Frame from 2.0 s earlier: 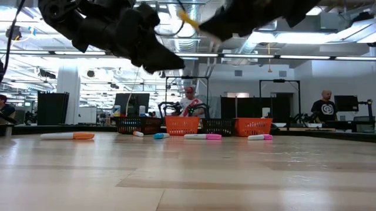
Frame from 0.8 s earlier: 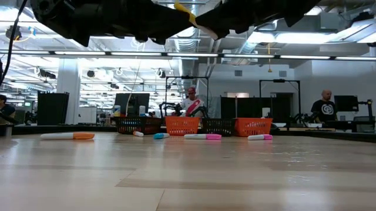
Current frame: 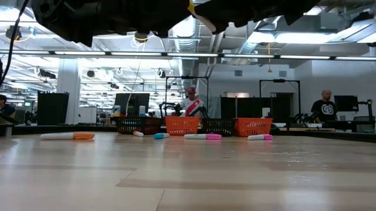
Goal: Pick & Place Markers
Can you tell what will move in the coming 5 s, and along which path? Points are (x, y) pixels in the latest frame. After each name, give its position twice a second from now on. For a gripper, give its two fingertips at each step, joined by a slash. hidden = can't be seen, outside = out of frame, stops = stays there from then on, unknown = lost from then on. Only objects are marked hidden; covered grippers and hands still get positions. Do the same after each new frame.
yellow-capped marker: (198, 15) (198, 4) (200, 3) (199, 1) (196, 2) (192, 9) (192, 12) (192, 14) (189, 16) (189, 32) (186, 61)
robot's left gripper: (193, 6)/(188, 1) outside outside outside outside outside outside (196, 0)/outside (196, 2)/outside (197, 17)/(196, 14) (193, 39)/(194, 37)
robot's right gripper: (194, 17)/(192, 18) (192, 4)/(191, 6) (192, 3)/(191, 5) (191, 0)/(190, 2) (190, 1)/(189, 2) (188, 12)/(187, 13) (188, 11)/(187, 12) (189, 9)/(187, 11) (189, 13)/(186, 16) (191, 31)/(188, 34) (215, 38)/(211, 41)

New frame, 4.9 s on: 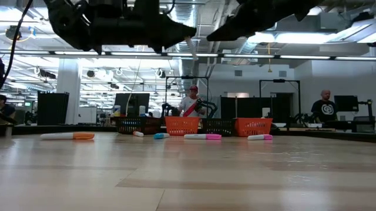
yellow-capped marker: (189, 43) (175, 134) stops
pink-capped marker: (203, 137) (212, 137) (217, 137) stops
robot's left gripper: (195, 32)/(196, 30) (177, 65)/(178, 64) (184, 63)/(184, 63) (172, 55)/(172, 54) (160, 45)/(160, 44) stops
robot's right gripper: (211, 37)/(206, 40) (214, 61)/(212, 62) (200, 106)/(198, 103) (192, 118)/(189, 113) (189, 104)/(185, 102) (193, 106)/(192, 105) (191, 123)/(189, 121) (191, 128)/(189, 127) (174, 104)/(175, 106) (187, 111)/(185, 110) (194, 115)/(190, 113)

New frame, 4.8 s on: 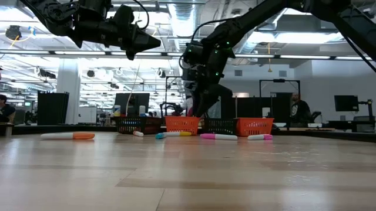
robot's left gripper: (160, 44)/(160, 43) (160, 44)/(160, 43) (172, 71)/(172, 70) (181, 95)/(181, 95) (178, 118)/(179, 118) (177, 127)/(178, 128) (175, 136)/(176, 137) (177, 138)/(177, 138) (182, 132)/(182, 133) (184, 122)/(185, 124) (182, 124)/(183, 127)
robot's right gripper: (197, 117)/(194, 115) (186, 111)/(183, 109) (200, 74)/(196, 76) (212, 29)/(208, 34) (220, 9)/(216, 14) stops

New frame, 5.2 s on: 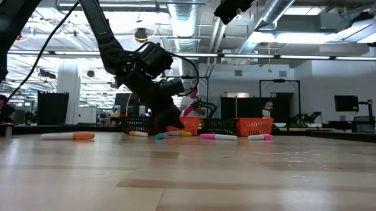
yellow-capped marker: (177, 134) (177, 134) (178, 134) (183, 135) (186, 135) (186, 135) (186, 135) (186, 135) (188, 135) (189, 133) (187, 103)
robot's left gripper: (182, 125)/(183, 127) (186, 132)/(187, 134) (184, 131)/(185, 134) (186, 133)/(187, 135) (197, 116)/(198, 118) (190, 118)/(190, 119) (183, 123)/(184, 124) (186, 133)/(187, 135) (187, 136)/(188, 138) (188, 135)/(189, 136) (199, 97)/(199, 97)
robot's right gripper: (220, 9)/(215, 14) (220, 9)/(215, 14) (221, 9)/(216, 14) (221, 9)/(217, 14) (222, 10)/(217, 14) (222, 9)/(217, 14) (222, 9)/(217, 14) (222, 9)/(217, 14) (222, 9)/(217, 14) (221, 10)/(216, 14) (212, 23)/(210, 26)

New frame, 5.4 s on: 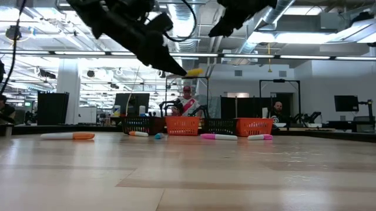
yellow-capped marker: (185, 74) (176, 64) (174, 58) (175, 56) (175, 56) (175, 53) (175, 51) (175, 52) (175, 54) (177, 53) (179, 48)
robot's left gripper: (185, 74)/(185, 74) (174, 64)/(174, 64) (174, 57)/(174, 57) (174, 56)/(174, 56) (174, 57)/(174, 56) (175, 55)/(175, 55) (175, 55)/(175, 54) (175, 55)/(175, 54) (175, 58)/(175, 57) (175, 55)/(175, 55) (178, 49)/(178, 48)
robot's right gripper: (211, 33)/(209, 35) (202, 26)/(198, 30) (207, 37)/(203, 40) (213, 56)/(209, 59) (195, 59)/(189, 61) (185, 53)/(180, 54) (179, 47)/(174, 48) (183, 46)/(176, 48) (177, 33)/(168, 35) (183, 45)/(174, 48) (185, 44)/(173, 46)

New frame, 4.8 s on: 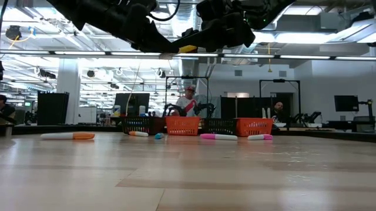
yellow-capped marker: (178, 52) (180, 43) (182, 35) (184, 30) (185, 27) (185, 28) (185, 32) (185, 21) (186, 7) (185, 5) (184, 4)
robot's left gripper: (178, 50)/(178, 49) (179, 46)/(179, 45) (184, 31)/(184, 30) (185, 26)/(185, 25) (185, 25)/(186, 24) (185, 25)/(186, 24) (184, 29)/(184, 29) (186, 8)/(186, 7) (186, 4)/(185, 2) stops
robot's right gripper: (185, 44)/(174, 47) (186, 44)/(176, 46) (192, 32)/(182, 34) (186, 12)/(175, 14) (184, 5)/(175, 6) (179, 8)/(179, 8) (195, 2)/(191, 3) (208, 30)/(195, 34) (202, 9)/(187, 12) outside outside

